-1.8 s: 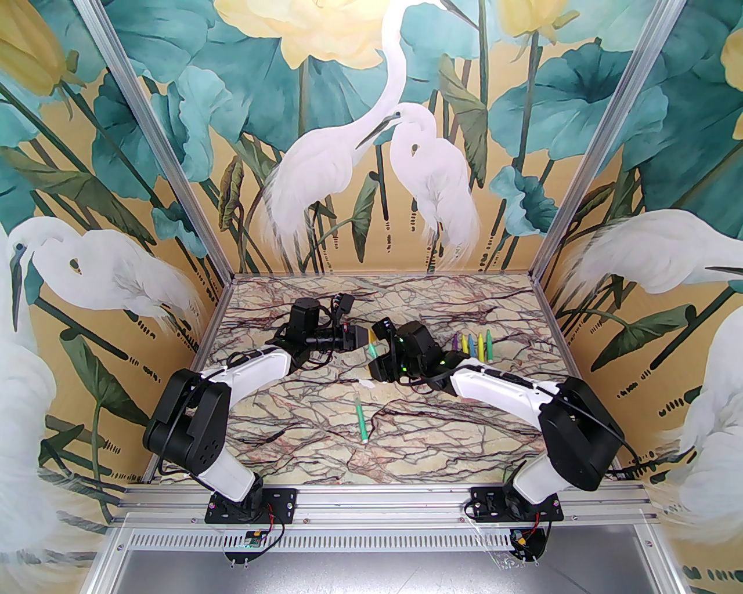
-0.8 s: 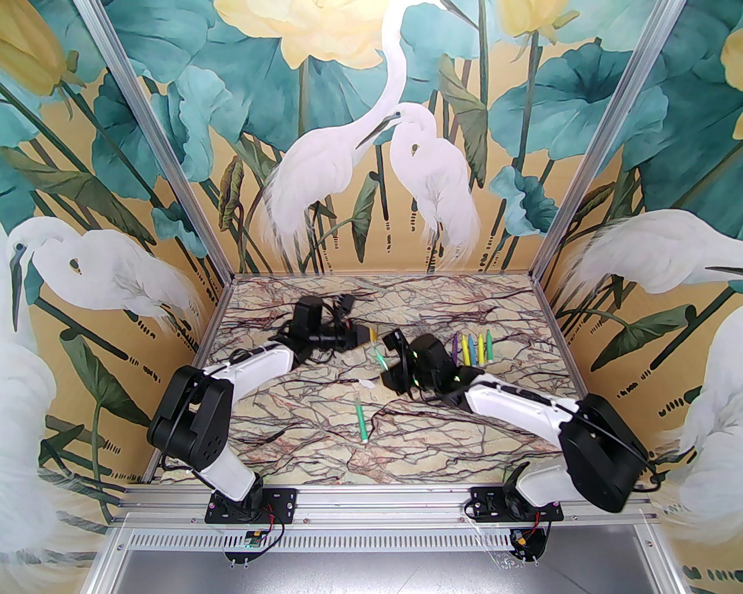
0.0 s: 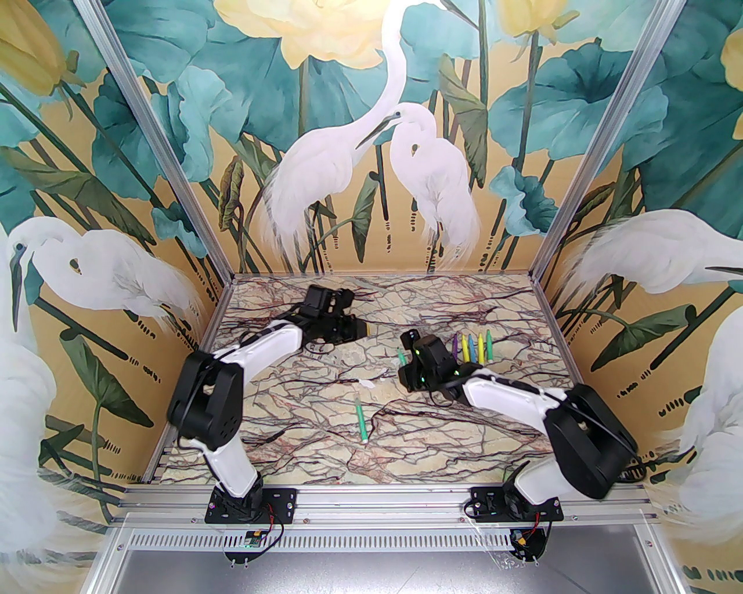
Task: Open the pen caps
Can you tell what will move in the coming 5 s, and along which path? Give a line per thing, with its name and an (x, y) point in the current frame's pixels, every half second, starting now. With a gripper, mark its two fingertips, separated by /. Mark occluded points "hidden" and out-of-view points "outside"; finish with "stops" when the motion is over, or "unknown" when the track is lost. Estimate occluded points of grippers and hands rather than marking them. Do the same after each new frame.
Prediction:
clear pen cap: (370, 331) hidden hidden hidden hidden (349, 356) stops
left gripper: (374, 328)/(374, 332) (368, 347)/(365, 352) (363, 349)/(360, 353) (360, 350)/(354, 355) (359, 350)/(352, 356) (363, 344)/(357, 352) (343, 338)/(340, 348) (328, 343)/(326, 353) stops
right gripper: (403, 376)/(409, 375) (406, 370)/(412, 369) (407, 372)/(413, 371) (407, 373)/(414, 372) (404, 373)/(413, 372) (394, 375)/(403, 373) (370, 395)/(379, 393) (356, 404)/(366, 401) (354, 420)/(365, 417) (359, 426)/(367, 423) (364, 420)/(370, 416)

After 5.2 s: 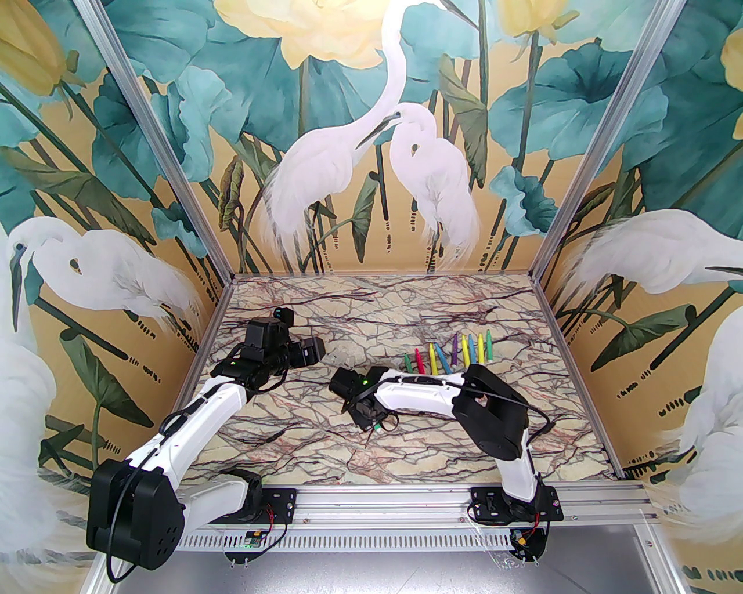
green pen: (368, 413) (384, 397) (375, 379) (374, 378) (374, 376) (374, 374) (378, 375) (398, 396) (403, 386) (401, 373) (401, 375)
clear pen cap: hidden (378, 377) (363, 361) (361, 358) (361, 357) (364, 354) (368, 354) (364, 332) (365, 331) hidden hidden
left gripper: (326, 346)/(325, 356) (334, 348)/(333, 358) (360, 346)/(359, 356) (363, 347)/(361, 358) (365, 348)/(364, 358) (368, 349)/(368, 354) (371, 349)/(371, 354) (368, 328)/(368, 333) (364, 338)/(363, 343) (357, 356)/(354, 361) (359, 358)/(353, 364)
right gripper: (366, 417)/(371, 413) (383, 404)/(389, 401) (376, 387)/(382, 384) (376, 386)/(382, 382) (373, 382)/(379, 378) (371, 377)/(377, 374) (376, 378)/(382, 375) (397, 401)/(403, 398) (401, 390)/(407, 388) (398, 376)/(405, 375) (396, 375)/(405, 374)

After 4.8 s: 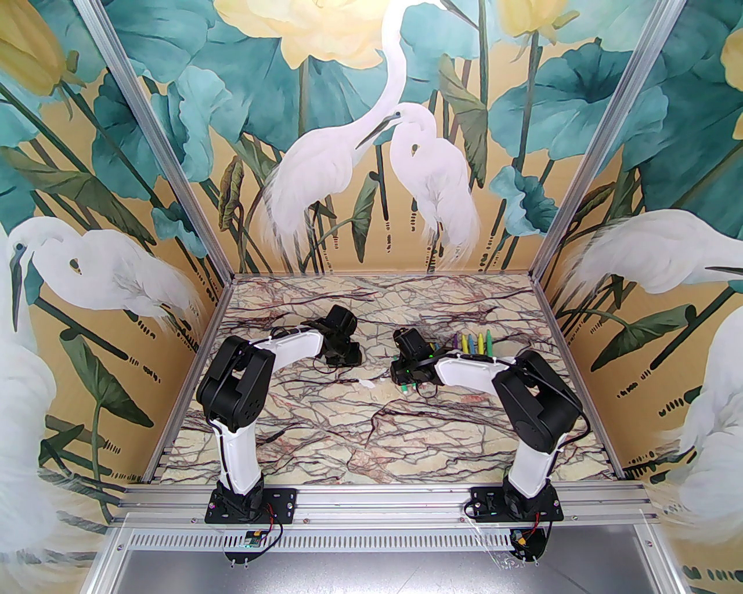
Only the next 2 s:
left gripper: (355, 358)/(352, 362) (358, 357)/(350, 364) (334, 350)/(332, 359) (304, 345)/(303, 355) (294, 340)/(297, 350)
right gripper: (397, 376)/(404, 375) (399, 371)/(408, 371) (418, 353)/(420, 361) (443, 340)/(444, 351) (462, 346)/(460, 357)

